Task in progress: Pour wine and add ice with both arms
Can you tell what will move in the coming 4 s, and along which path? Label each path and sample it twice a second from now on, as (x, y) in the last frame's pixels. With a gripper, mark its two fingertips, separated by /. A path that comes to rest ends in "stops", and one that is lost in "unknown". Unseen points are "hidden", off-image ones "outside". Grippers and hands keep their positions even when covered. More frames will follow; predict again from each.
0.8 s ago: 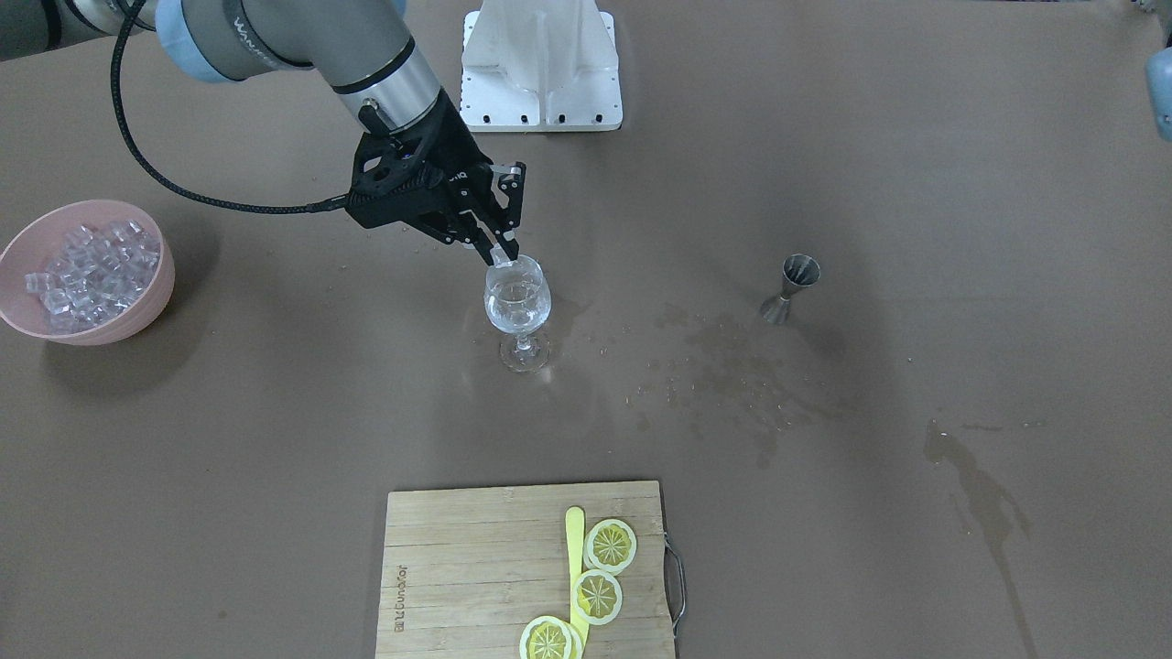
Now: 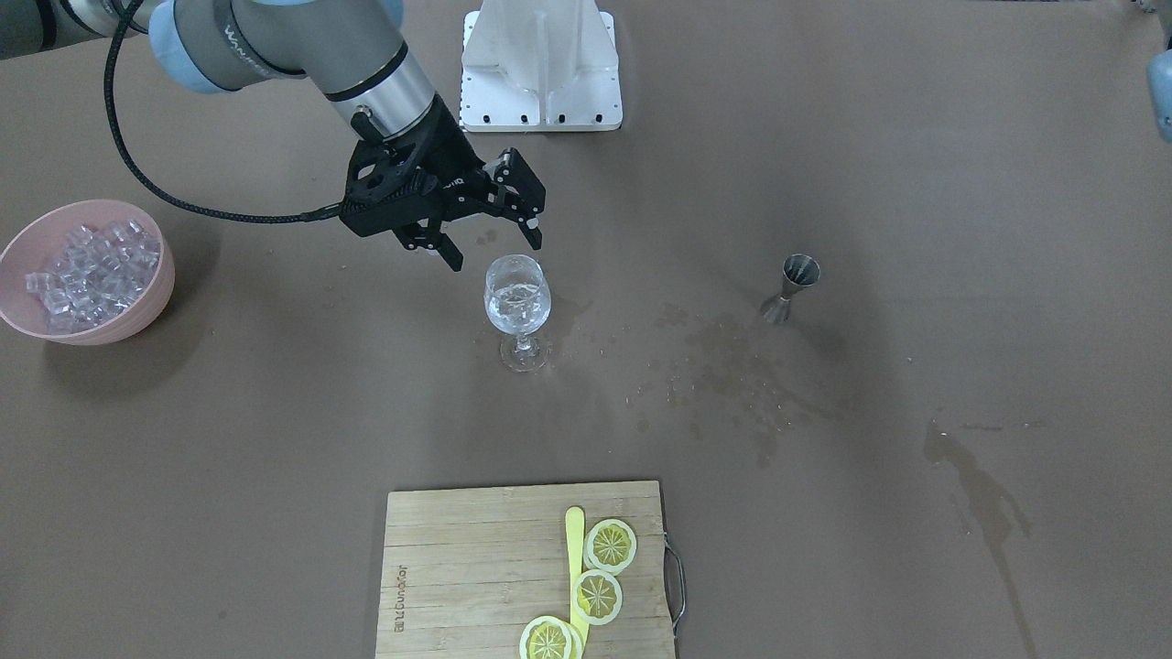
robot's right gripper: (538, 256)/(467, 275) (350, 273)/(278, 288) (102, 296)/(21, 308) outside outside outside stops

